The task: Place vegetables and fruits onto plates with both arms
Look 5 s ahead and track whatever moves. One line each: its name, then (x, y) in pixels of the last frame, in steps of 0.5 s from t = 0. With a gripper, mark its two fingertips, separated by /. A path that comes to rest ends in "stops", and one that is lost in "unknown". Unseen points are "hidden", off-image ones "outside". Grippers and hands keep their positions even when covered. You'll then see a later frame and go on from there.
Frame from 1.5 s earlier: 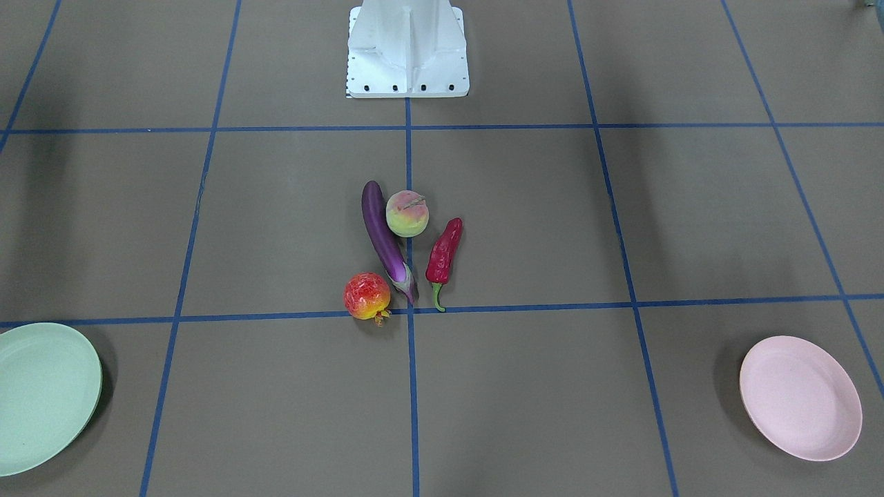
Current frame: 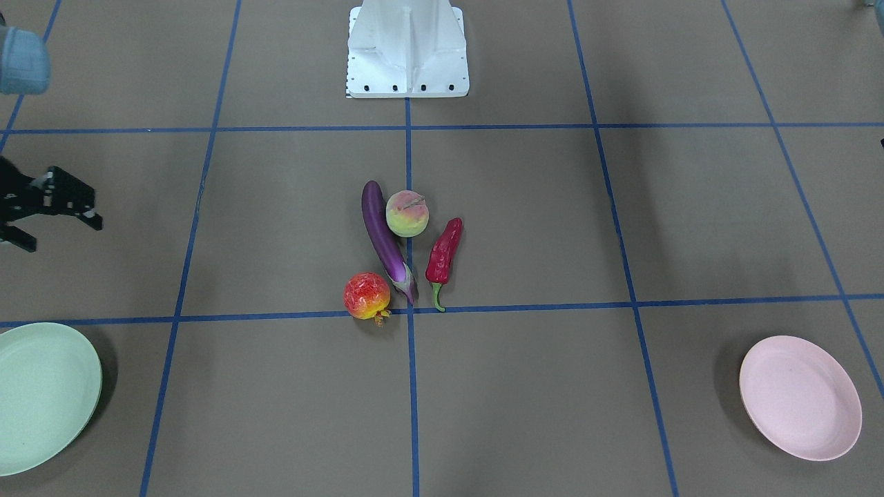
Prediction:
red pomegranate: (367, 297) (367, 297) (367, 297) (367, 297) (367, 298) (365, 300) (364, 303) (302, 327) (206, 363) (127, 391) (94, 396)
robot's right gripper: (96, 226)/(35, 247) (245, 248)/(187, 266) (343, 276)/(288, 288) (387, 285)/(333, 296) (396, 287)/(344, 297) (391, 288)/(341, 298) (386, 292)/(344, 300) (361, 320)/(315, 330) (260, 356)/(207, 376) (136, 376)/(82, 402) (53, 393)/outside

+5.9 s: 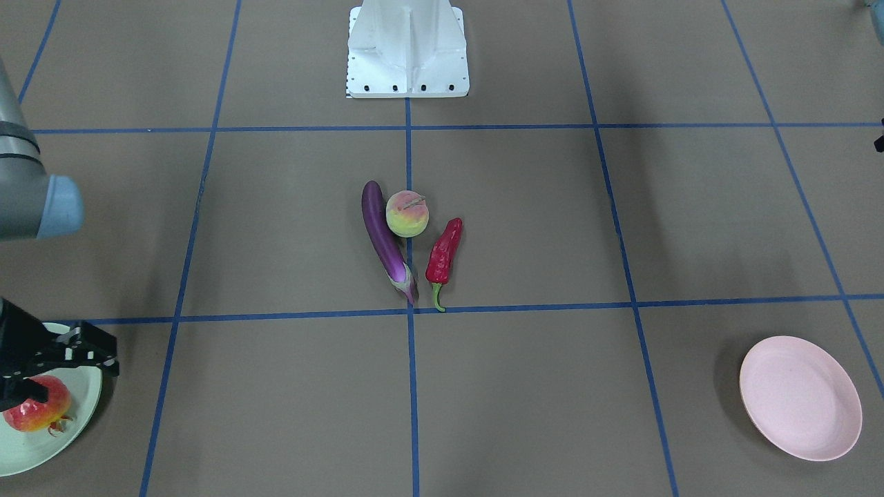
pink-green peach: (407, 214) (407, 214) (407, 214) (407, 214) (407, 214) (407, 214) (377, 236) (329, 270) (254, 306) (112, 347) (53, 358)
robot's right gripper: (119, 371)/(53, 396) (282, 302)/(224, 319) (394, 238)/(341, 246) (425, 211)/(377, 216) (436, 212)/(389, 216) (429, 214)/(385, 218) (428, 214)/(391, 219) (408, 236)/(364, 245) (271, 302)/(220, 323) (101, 351)/(46, 380) (79, 344)/(28, 370)

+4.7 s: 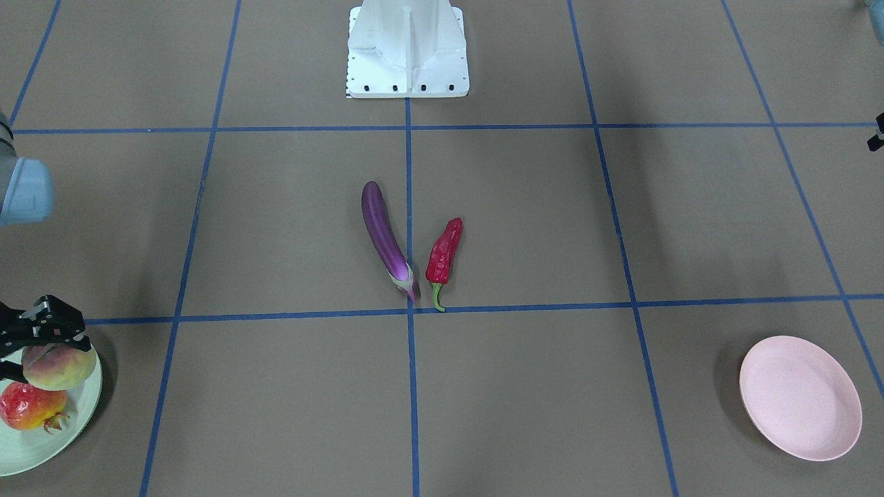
pink-green peach: (58, 363) (50, 355) (42, 351) (33, 348) stops
robot's left gripper: outside/(871, 147) outside/(869, 146) outside/(865, 145) outside/(864, 145) outside/(864, 145) outside/(868, 152) outside/(876, 169) (858, 212)/(806, 200) (685, 233)/(637, 215) (548, 246)/(501, 233) (481, 259)/(434, 251)
robot's right gripper: (85, 348)/(32, 377) (75, 343)/(25, 367) (73, 345)/(22, 363) (63, 341)/(11, 357) (49, 346)/outside outside outside outside outside outside outside

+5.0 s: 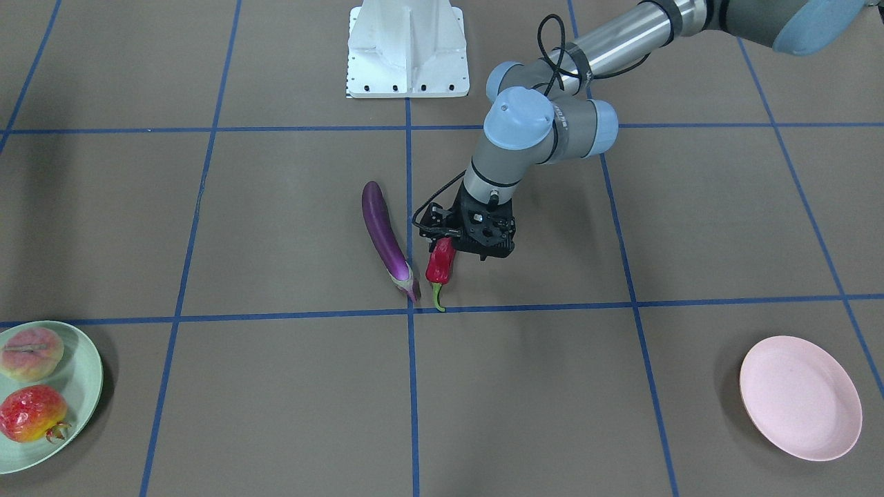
red chili pepper: (443, 257) (450, 263) (459, 271) (516, 293) (673, 343) (722, 353) (768, 362) (785, 366) stops
robot's left gripper: (480, 259)/(433, 251) (460, 255)/(418, 250) (451, 258)/(436, 257) (501, 285)/(484, 282) (683, 332)/(664, 326) (833, 370)/(814, 363) (857, 378)/(812, 367) (808, 373)/(748, 364) (624, 317)/(571, 316) (465, 264)/(413, 273) (398, 231)/(350, 242)

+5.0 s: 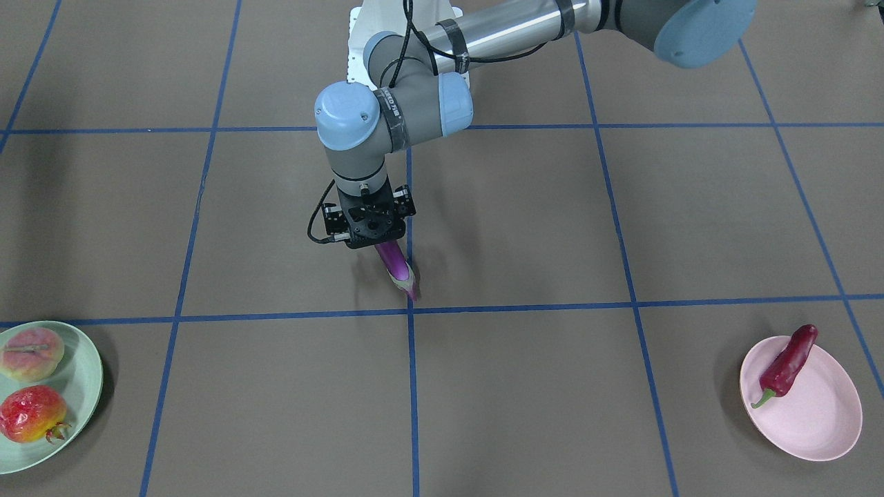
purple eggplant: (387, 240) (387, 244) (388, 247) (520, 317) (654, 387) (766, 435) (833, 430) (846, 426) (829, 422) stops
robot's left gripper: (397, 230)/(350, 241) (391, 220)/(350, 228) (388, 228)/(368, 232) (455, 265)/(432, 266) (640, 345)/(614, 340) (802, 415)/(775, 404) (876, 413)/(847, 400) outside/(836, 384) outside/(844, 352) outside outside

